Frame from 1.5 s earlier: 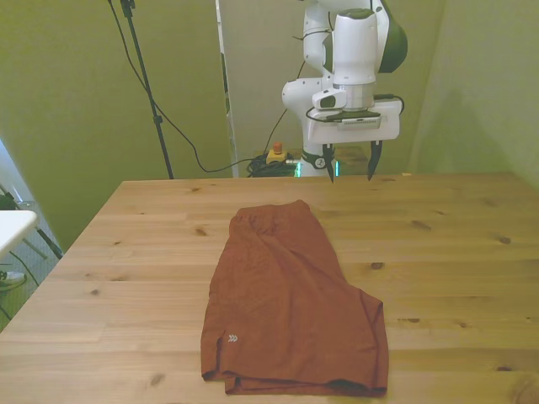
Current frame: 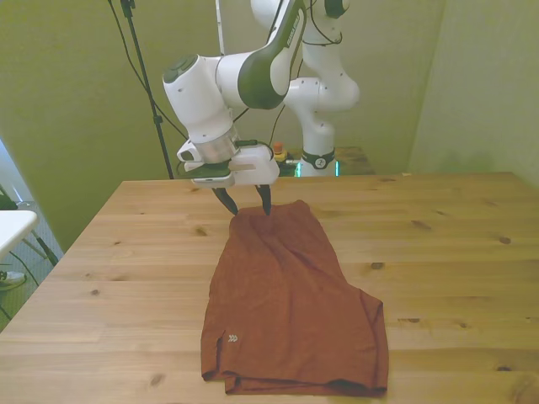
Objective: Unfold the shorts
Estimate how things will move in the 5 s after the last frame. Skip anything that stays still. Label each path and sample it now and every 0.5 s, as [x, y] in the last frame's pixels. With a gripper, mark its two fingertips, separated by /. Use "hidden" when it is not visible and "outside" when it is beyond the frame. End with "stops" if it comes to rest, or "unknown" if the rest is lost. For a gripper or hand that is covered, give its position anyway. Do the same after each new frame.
rust-orange shorts: [290, 306] [290, 306] [290, 306] [291, 306] [291, 306] [293, 304] [304, 302] [314, 299] stops
gripper: [236, 208]/[265, 208] [237, 215]/[264, 210] [242, 217]/[269, 209] [244, 214]/[261, 210] [251, 212]/[254, 211] [277, 198]/[277, 198] [340, 189]/[341, 189] [385, 203]/[385, 203] [390, 213]/[400, 209] [351, 221]/[383, 214] [270, 258]/[307, 264]

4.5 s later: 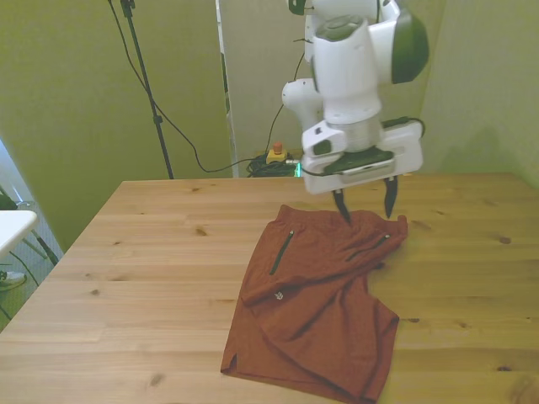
rust-orange shorts: [316, 300] [316, 300] [316, 300] [316, 300] [318, 302] [318, 303] [318, 303] [320, 303] [348, 309] [371, 312] [374, 313]
gripper: [351, 221]/[383, 214] [270, 258]/[307, 264] [261, 280]/[290, 296] [261, 290]/[284, 305] [268, 296]/[278, 302] [274, 298]/[274, 299] [305, 290]/[305, 290] [395, 294]/[395, 294] [490, 320]/[490, 320] outside [537, 317]/outside

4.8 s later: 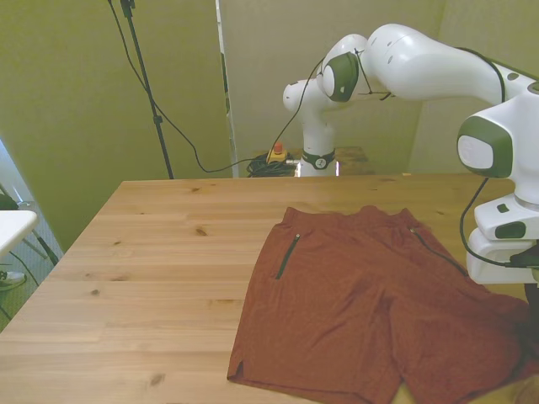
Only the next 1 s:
gripper: outside [475, 270]/[496, 273] [430, 204]/[472, 205]

